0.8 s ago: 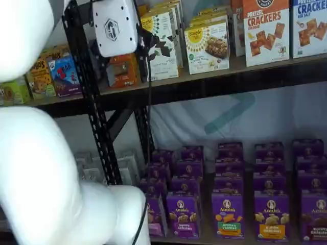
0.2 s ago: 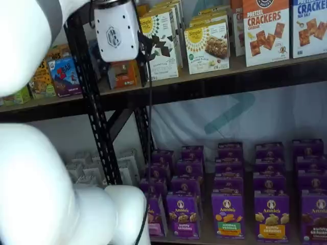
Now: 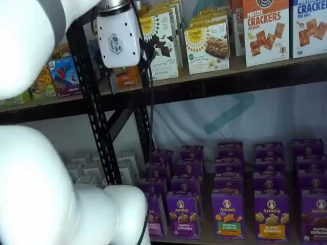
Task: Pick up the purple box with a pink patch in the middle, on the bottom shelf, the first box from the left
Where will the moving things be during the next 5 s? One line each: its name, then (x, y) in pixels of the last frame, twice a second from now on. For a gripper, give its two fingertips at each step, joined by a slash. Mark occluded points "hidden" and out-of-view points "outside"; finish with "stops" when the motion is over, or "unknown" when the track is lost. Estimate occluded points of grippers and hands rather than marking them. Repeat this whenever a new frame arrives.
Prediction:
gripper: (115, 89)/(144, 88) (123, 109)/(150, 108) (130, 137)/(156, 137) (132, 155)/(156, 157) (135, 172)/(159, 173) (137, 185)/(160, 186) (138, 199)/(160, 201) (139, 208)/(161, 211) (143, 211)/(163, 212) (144, 209)/(163, 211) (143, 205)/(161, 205)

